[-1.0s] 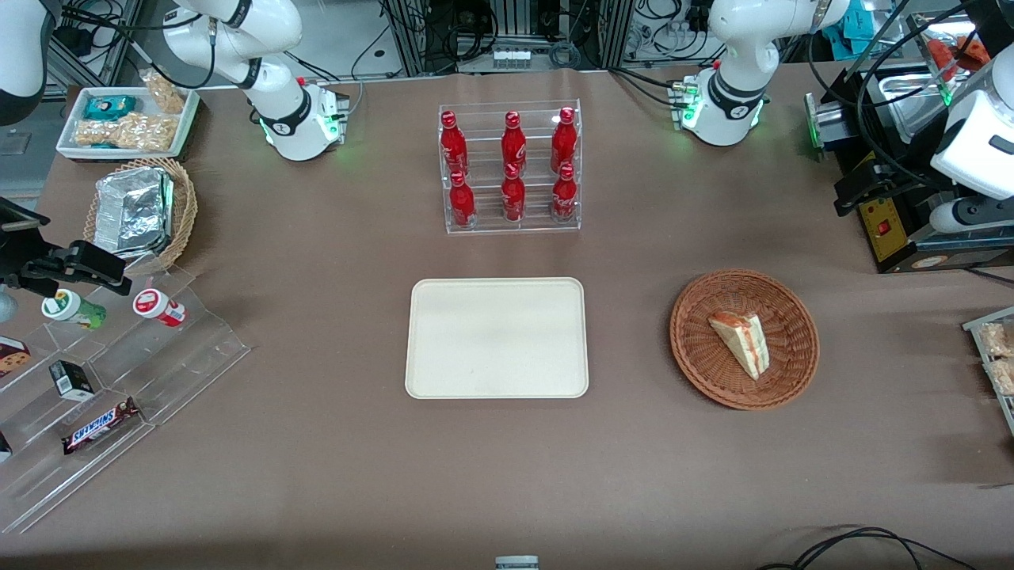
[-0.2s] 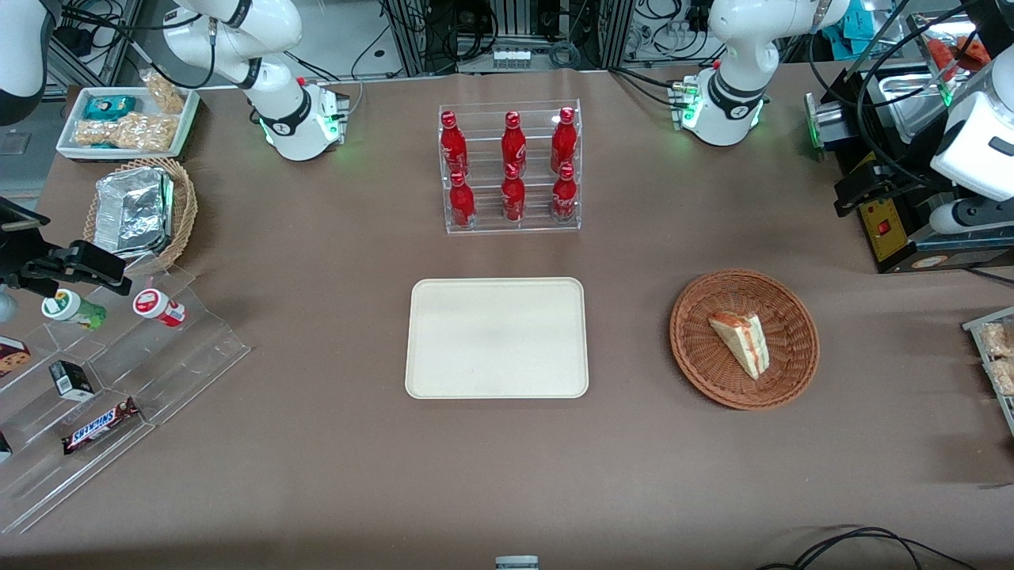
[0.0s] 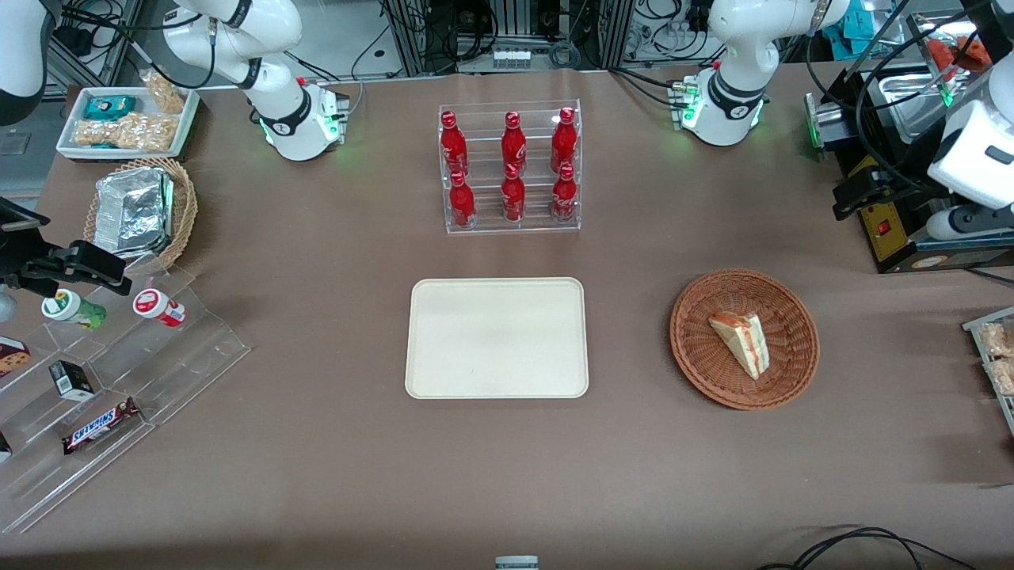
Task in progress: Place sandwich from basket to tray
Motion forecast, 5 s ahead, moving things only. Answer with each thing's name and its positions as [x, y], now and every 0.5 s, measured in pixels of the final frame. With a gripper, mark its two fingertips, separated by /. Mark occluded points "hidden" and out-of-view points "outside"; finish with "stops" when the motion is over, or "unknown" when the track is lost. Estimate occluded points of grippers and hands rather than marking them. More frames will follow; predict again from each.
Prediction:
triangular sandwich: [741, 342] [741, 342] [741, 342] [741, 342] [741, 342] [741, 342] [745, 342] [749, 342] [625, 335] [546, 331] [513, 339]
gripper: [839, 214]/[905, 204] [813, 270]/[868, 254] [774, 340]/[807, 307] [753, 342]/[782, 311] [751, 343]/[776, 308] [734, 345]/[758, 312] [734, 334]/[748, 314] [743, 328]/[749, 322] [623, 306]/[630, 303] [543, 302]/[550, 301] [512, 319]/[521, 316]

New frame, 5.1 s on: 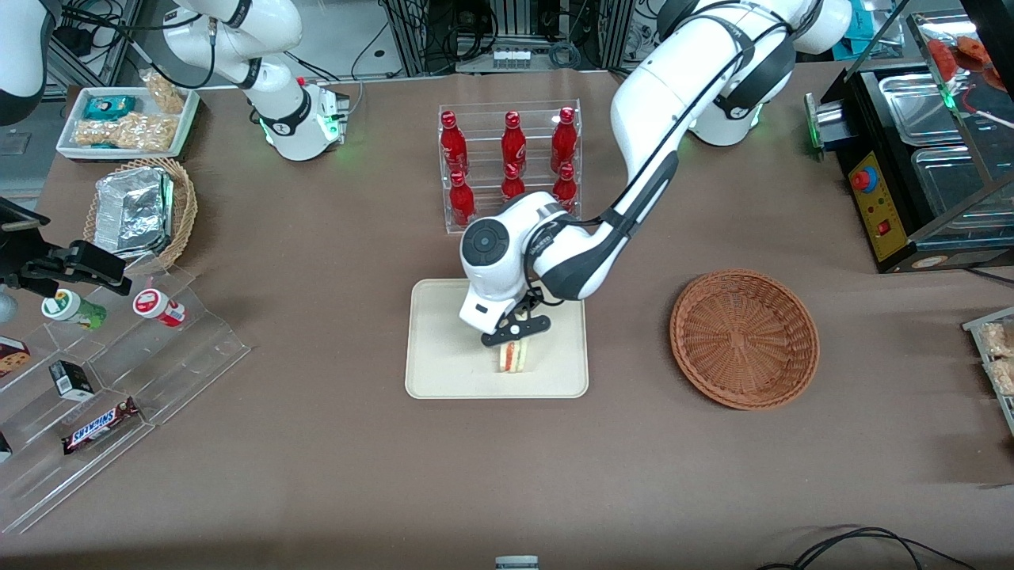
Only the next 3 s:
gripper: [510, 319]/[518, 316] [492, 332]/[526, 321] [550, 348]/[595, 325] [734, 305]/[790, 282] [847, 273]/[905, 247] [839, 215]/[905, 197] [846, 221]/[916, 211]

